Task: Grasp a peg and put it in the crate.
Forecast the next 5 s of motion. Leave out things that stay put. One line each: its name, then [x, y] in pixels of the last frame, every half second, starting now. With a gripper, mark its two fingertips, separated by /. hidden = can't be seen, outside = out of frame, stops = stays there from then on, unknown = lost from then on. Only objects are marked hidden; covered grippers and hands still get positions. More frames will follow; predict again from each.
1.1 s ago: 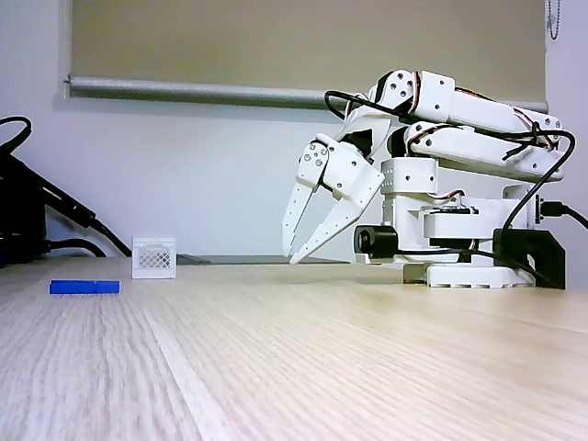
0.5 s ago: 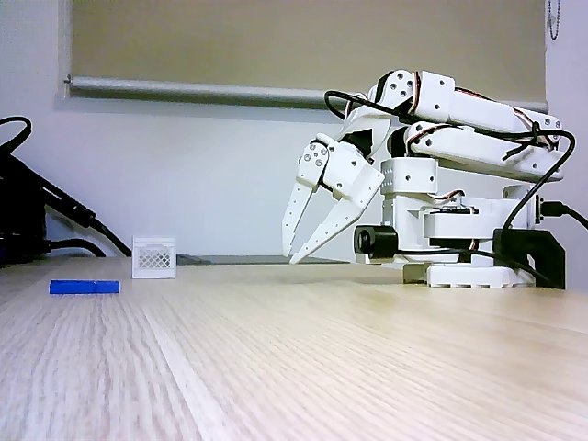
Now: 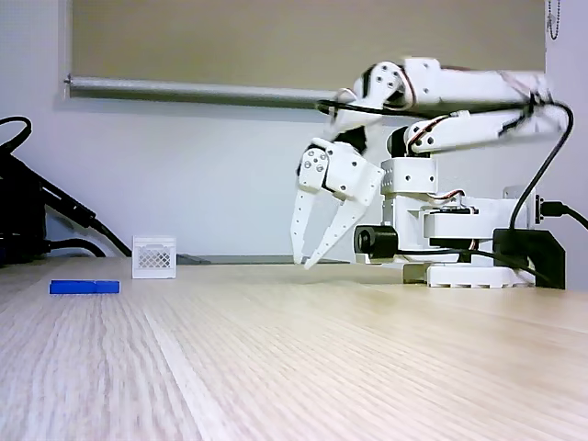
blue clothes peg: [84, 287] [84, 287] [84, 287] [84, 287] [84, 287] [84, 287] [84, 287] [80, 275] [58, 220] [149, 175] [149, 209]
gripper: [300, 267]/[300, 267] [248, 266]/[248, 266] [161, 261]/[161, 261] [87, 266]/[80, 264] [94, 271]/[89, 269] [109, 276]/[105, 275] [95, 289]/[91, 289] [94, 287]/[93, 287] [63, 232]/[61, 231] [150, 183]/[147, 182] [164, 212]/[161, 210]

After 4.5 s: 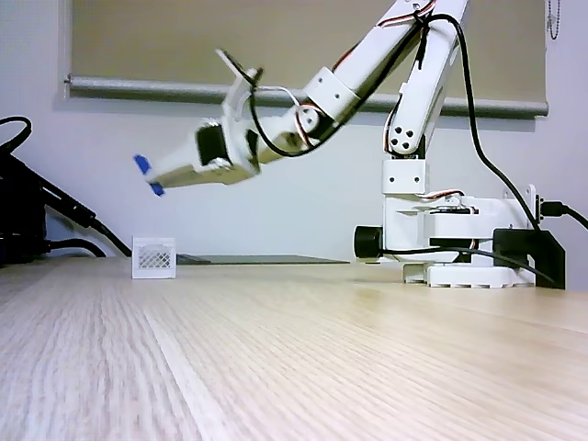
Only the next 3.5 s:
blue clothes peg: [149, 175] [149, 209] [150, 243] [149, 250] stops
gripper: [150, 183]/[147, 182] [164, 212]/[161, 210] [154, 221]/[148, 219] [155, 221]/[155, 221] [151, 181]/[151, 181] [219, 173]/[219, 173] [261, 231]/[261, 231] unknown

